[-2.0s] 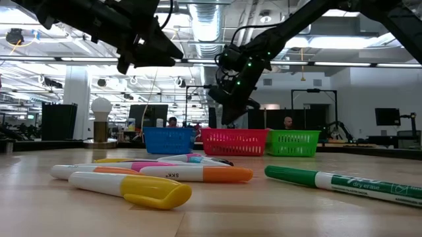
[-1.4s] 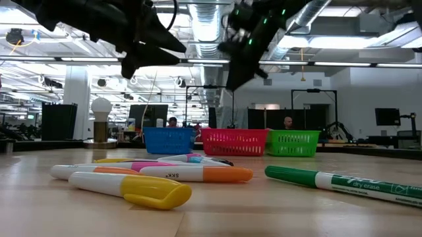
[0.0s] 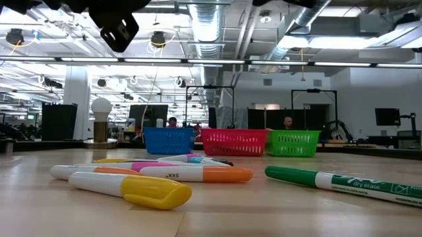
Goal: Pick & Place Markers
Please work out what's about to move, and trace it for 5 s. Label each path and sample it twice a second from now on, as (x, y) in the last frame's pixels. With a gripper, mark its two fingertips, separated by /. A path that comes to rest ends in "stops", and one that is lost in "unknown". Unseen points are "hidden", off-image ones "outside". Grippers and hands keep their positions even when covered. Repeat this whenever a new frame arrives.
green dry erase marker: (349, 184) (349, 184) (349, 184) (350, 184) (352, 185) (353, 185) (315, 134) (276, 83) (239, 44) (209, 48) (201, 68)
robot's left gripper: outside outside outside outside outside (142, 20)/outside (145, 13)/outside (145, 13)/outside (148, 17)/outside (151, 19)/outside (160, 38)/(159, 23)
robot's right gripper: outside/(257, 4) (289, 69)/(294, 77) (306, 112)/(314, 118) (299, 123)/(317, 133) (327, 222)/(340, 210) (339, 218)/(345, 212) (339, 201)/(340, 199) (285, 98)/(288, 99) (223, 41)/(225, 43) (185, 34)/(186, 36) (192, 65)/(194, 66)

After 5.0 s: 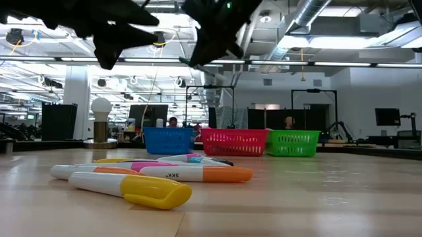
green dry erase marker: (201, 68) (225, 89) (231, 111) (231, 121) (229, 121) hidden hidden hidden hidden hidden hidden
robot's left gripper: (160, 38)/(159, 23) (172, 61)/(176, 51) (175, 73)/(181, 66) (175, 75)/(181, 68) (175, 75)/(181, 68) (176, 73)/(181, 65) (174, 75)/(178, 65) (136, 56)/(133, 37) (98, 42)/(90, 17) (81, 62)/(70, 41) (179, 113)/(181, 107)
robot's right gripper: (192, 65)/(194, 66) (214, 86)/(215, 86) (221, 101)/(222, 102) (222, 121)/(224, 121) (217, 119)/(219, 119) (217, 119)/(220, 120) (220, 112)/(226, 114) (224, 42)/(231, 47) outside/(245, 2) (263, 25)/(278, 33) (293, 26)/(303, 28)

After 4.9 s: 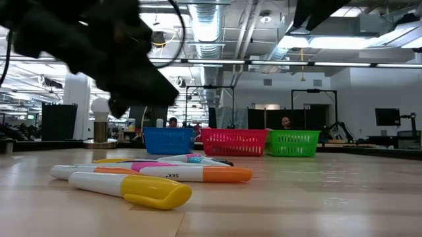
robot's left gripper: (175, 104)/(176, 97) (172, 125)/(171, 119) (177, 146)/(181, 142) (175, 146)/(180, 143) (174, 148)/(179, 145) (176, 146)/(182, 143) (176, 144)/(182, 141) (175, 144)/(182, 141) (172, 146)/(179, 142) (177, 169)/(185, 168) (172, 170)/(177, 171)
robot's right gripper: (297, 28)/(307, 31) (281, 25)/(288, 21) (299, 71)/(302, 70) (287, 81)/(287, 82) (280, 69)/(280, 71) (280, 69)/(280, 71) (278, 70)/(278, 72) (275, 72)/(275, 73) (276, 71)/(276, 72) (287, 69)/(287, 70) (287, 69)/(287, 70)

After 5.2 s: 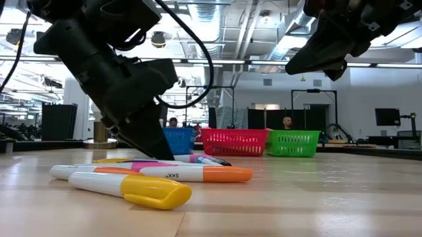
pink-capped white highlighter: (183, 159) (183, 158) (186, 102) (177, 91) (167, 113) hidden hidden hidden hidden hidden hidden
robot's left gripper: (162, 166)/(165, 167) (163, 164)/(164, 164) (178, 114)/(180, 114) (174, 83)/(176, 83) (161, 116)/(163, 116) (163, 117)/(167, 116) (165, 118)/(174, 114) (160, 97)/(161, 89) (83, 109)/(53, 101) (89, 169)/(59, 174) (90, 177)/(60, 183)
robot's right gripper: (288, 71)/(288, 71) (289, 74)/(289, 75) (289, 74)/(289, 75) (284, 75)/(284, 76) (271, 87)/(271, 87) (267, 91)/(267, 91) (267, 91)/(268, 91) (275, 84)/(276, 85) (291, 73)/(291, 73) stops

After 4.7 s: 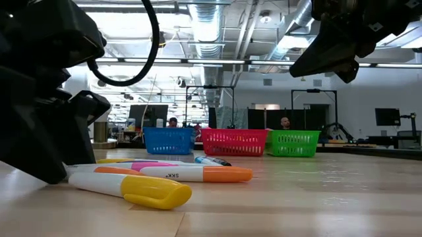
orange-capped white highlighter: (98, 174) (99, 174) (98, 174) (98, 174) (98, 174) (98, 174) (98, 174) (97, 174) (94, 175) (90, 176) (96, 163)
robot's left gripper: (90, 174)/(59, 179) (90, 177)/(59, 183) (98, 171)/(69, 180) (83, 164)/(45, 178) (93, 156)/(59, 172) (88, 150)/(43, 162) (89, 159)/(42, 169) (94, 190)/(54, 202) (90, 196)/(52, 208) (67, 202)/(21, 216) (60, 204)/(20, 216)
robot's right gripper: (291, 74)/(291, 74) (293, 76)/(293, 76) (293, 77)/(293, 78) (292, 76)/(292, 77) (284, 81)/(285, 81) (285, 81)/(285, 81) (290, 78)/(290, 79) (285, 81)/(285, 82) stops

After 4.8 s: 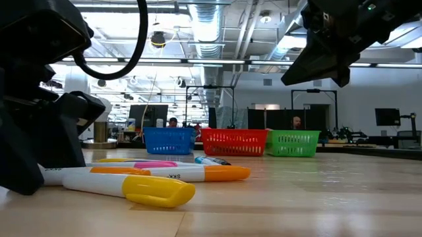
orange-capped white highlighter: (89, 176) (105, 142) (130, 107) (172, 77) hidden hidden hidden hidden hidden hidden hidden
yellow-capped white highlighter: (129, 188) (109, 191) (94, 194) stops
robot's left gripper: (59, 205)/(8, 220) (53, 197)/(42, 199) (137, 100)/(135, 100) (173, 85)/(176, 85) (179, 98)/(179, 98) (192, 84)/(192, 82) (161, 57)/(160, 47) (140, 75)/(137, 67) (120, 108)/(117, 100) (134, 95)/(132, 87) (120, 140)/(116, 134)
robot's right gripper: (283, 82)/(283, 83) (283, 82)/(283, 83) (283, 83)/(283, 83) (295, 105)/(296, 106) (290, 111)/(291, 112) (286, 109)/(286, 109) (278, 85)/(279, 86) (271, 76)/(271, 76) (262, 56)/(263, 57) (239, 90)/(239, 91) (213, 86)/(214, 87)

